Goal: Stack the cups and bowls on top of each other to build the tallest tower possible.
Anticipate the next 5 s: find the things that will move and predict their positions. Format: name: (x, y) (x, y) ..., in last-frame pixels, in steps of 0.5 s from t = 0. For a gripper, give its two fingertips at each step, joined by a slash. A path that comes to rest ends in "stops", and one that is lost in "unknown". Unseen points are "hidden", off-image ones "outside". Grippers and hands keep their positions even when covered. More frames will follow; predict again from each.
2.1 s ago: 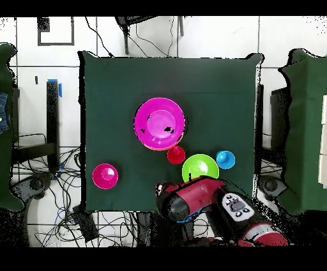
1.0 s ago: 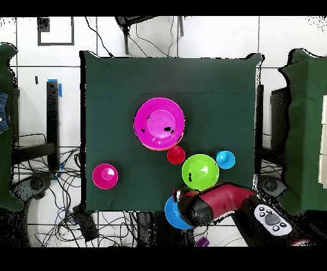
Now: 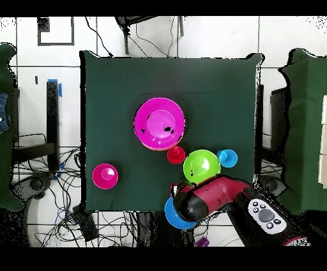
gripper: (177, 184)/(187, 183) (178, 180)/(188, 179) (176, 177)/(186, 175) (172, 177)/(182, 176) (174, 186)/(183, 185) (180, 198)/(189, 197) (182, 205)/(191, 204) (184, 208)/(194, 208) (190, 208)/(200, 209) (195, 206)/(205, 207) (194, 203)/(203, 202)

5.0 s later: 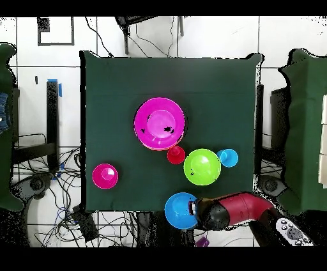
blue bowl: (182, 211) (178, 211) (175, 208) (173, 206) (159, 191) (141, 186) (132, 185) (130, 181) (129, 169) (131, 154) (130, 149)
gripper: (194, 203)/(203, 202) (190, 199)/(190, 199) (187, 196)/(187, 196) (185, 193)/(185, 193) (173, 185)/(173, 185) (156, 182)/(156, 182) (148, 182)/(148, 182) (147, 177)/(147, 177) (146, 166)/(146, 166) (147, 149)/(147, 149) (147, 144)/(147, 144)

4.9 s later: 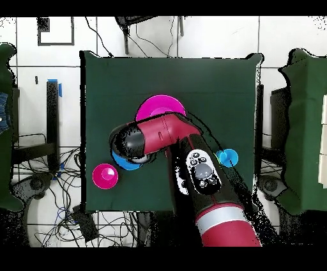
blue bowl: (130, 150) (129, 144) (128, 143) (132, 136) (139, 119) (142, 102) (140, 90) (142, 88) (151, 97) (154, 114) (154, 127)
large magenta bowl: (160, 120) (161, 120) (161, 120) (161, 120) (161, 120) (158, 121) (155, 122) (158, 125) stops
gripper: (147, 144)/(147, 144) (147, 142)/(147, 142) (145, 141)/(145, 141) (147, 137)/(147, 137) (159, 120)/(159, 120) (161, 103)/(161, 103) (159, 90)/(159, 90) (159, 87)/(159, 87) (170, 96)/(170, 96) (175, 111)/(175, 111) (173, 123)/(173, 123)

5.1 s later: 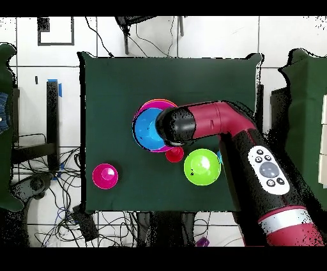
blue bowl: (154, 129) (163, 128) (159, 125) stops
gripper: (172, 126)/(172, 126) (169, 131)/(178, 129) (167, 131)/(177, 128) (165, 132)/(175, 130) (169, 143)/(179, 140) (180, 157)/(190, 155) (192, 161)/(202, 159) (195, 167)/(204, 165) (193, 170)/(202, 168) (191, 170)/(200, 168) (193, 168)/(202, 165)

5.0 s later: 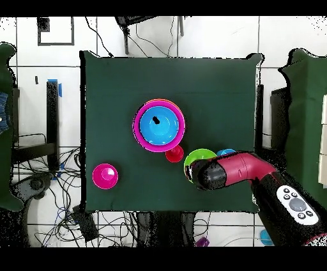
small blue cup: (228, 158) (228, 158) (228, 158) (228, 158) (228, 158) (228, 158) (228, 158) (230, 157) (241, 152) stops
gripper: (192, 168)/(201, 166) (194, 166)/(203, 164) (191, 167)/(200, 164) (183, 173)/(192, 170) (176, 176)/(185, 172) (181, 180)/(189, 175) (184, 175)/(192, 170) (189, 175)/(194, 172) (192, 173)/(193, 173) (192, 171)/(193, 171) (187, 166)/(187, 166)

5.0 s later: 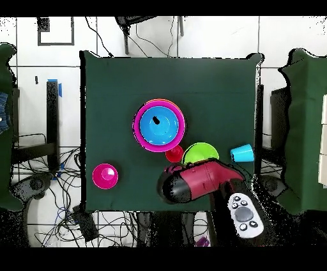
green bowl: (201, 161) (185, 161) (174, 156) hidden (160, 138) (159, 133) (159, 128) stops
gripper: (184, 166)/(184, 166) (167, 167)/(167, 167) (156, 163)/(156, 163) (149, 154)/(149, 154) (141, 143)/(141, 143) (136, 132)/(140, 130) (136, 127)/(137, 127) (137, 123)/(137, 123) (136, 127)/(136, 127) (135, 135)/(135, 135) (133, 136)/(133, 136)

